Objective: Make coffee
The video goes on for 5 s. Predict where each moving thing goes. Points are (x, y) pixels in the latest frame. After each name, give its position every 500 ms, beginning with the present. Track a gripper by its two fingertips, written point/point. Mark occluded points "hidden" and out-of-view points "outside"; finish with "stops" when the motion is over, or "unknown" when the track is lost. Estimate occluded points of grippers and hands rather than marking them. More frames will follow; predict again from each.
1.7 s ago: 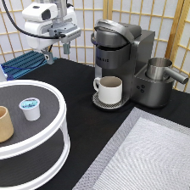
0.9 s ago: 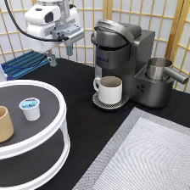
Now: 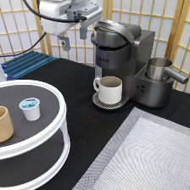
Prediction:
coffee maker lid with silver handle: (115, 34) (115, 32) (115, 31) (115, 28) (117, 23) (118, 20) stops
robot gripper: (68, 50)/(83, 39) (75, 46)/(90, 34) (83, 42)/(97, 29) (90, 33)/(105, 20) (97, 18)/(113, 7) (100, 8)/(117, 2) (96, 5)/(114, 1) (87, 5)/(107, 0) (77, 15)/(101, 7) (66, 24)/(95, 14) (62, 31)/(92, 29)

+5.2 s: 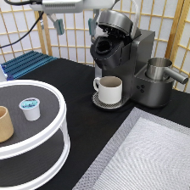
white coffee pod with blue top: (30, 109) (30, 109) (30, 109) (30, 109) (30, 109) (30, 109) (31, 109) (31, 109) (40, 90) (55, 65) (68, 47)
robot gripper: (61, 34)/(91, 36) (56, 53)/(80, 60) (36, 71)/(58, 82) (20, 86)/(42, 99) (15, 93)/(39, 106) (19, 102)/(41, 116) (21, 105)/(40, 117) (24, 107)/(38, 115) (33, 89)/(47, 95) (49, 65)/(62, 68) (63, 48)/(74, 50)

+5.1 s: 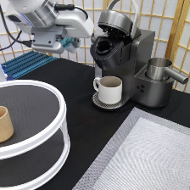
white coffee pod with blue top: (70, 44) (80, 41) (90, 38) (98, 36) (99, 41) (100, 45) (100, 45) (102, 43) (103, 43) (104, 44) (104, 45)
robot gripper: (65, 45)/(76, 47) (75, 42)/(86, 43) (85, 38)/(96, 39) (93, 36)/(104, 37) (95, 41)/(106, 42) (95, 44)/(106, 46) (95, 45)/(106, 47) (95, 43)/(107, 46) (96, 43)/(109, 47) (98, 45)/(111, 49) (92, 47)/(113, 52)

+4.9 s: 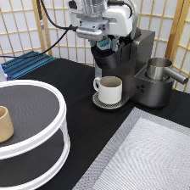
white coffee pod with blue top: (105, 45) (104, 45) (104, 45) (104, 45) (104, 45) (109, 45) (110, 46) (110, 46) (110, 46) (110, 46) hidden
coffee maker lid with silver handle: (117, 20) (117, 20) (117, 20) (117, 20) (117, 20) (115, 25) (115, 28) (115, 29) (115, 29) (115, 29) (114, 36)
robot gripper: (93, 46)/(114, 51) (88, 48)/(109, 53) (82, 28)/(103, 31) (93, 19)/(115, 18) (105, 9)/(127, 6) (102, 20)/(125, 20) (99, 24)/(122, 28) (98, 22)/(121, 25) outside (100, 0)/(125, 1) (100, 23)/(123, 27)

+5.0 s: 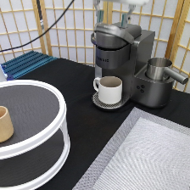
robot gripper: (100, 23)/(123, 27) (102, 28)/(125, 34) (102, 22)/(125, 26) (99, 20)/(123, 24) (99, 36)/(122, 41) (99, 36)/(121, 41) (96, 9)/(124, 10) (98, 12)/(122, 11) (100, 15)/(120, 12) (103, 19)/(115, 15) (103, 28)/(112, 22)

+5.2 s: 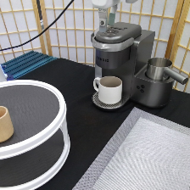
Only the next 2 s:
robot gripper: (103, 32)/(111, 25) (104, 33)/(112, 27) (104, 38)/(111, 32) (102, 36)/(110, 29) (99, 32)/(108, 25)

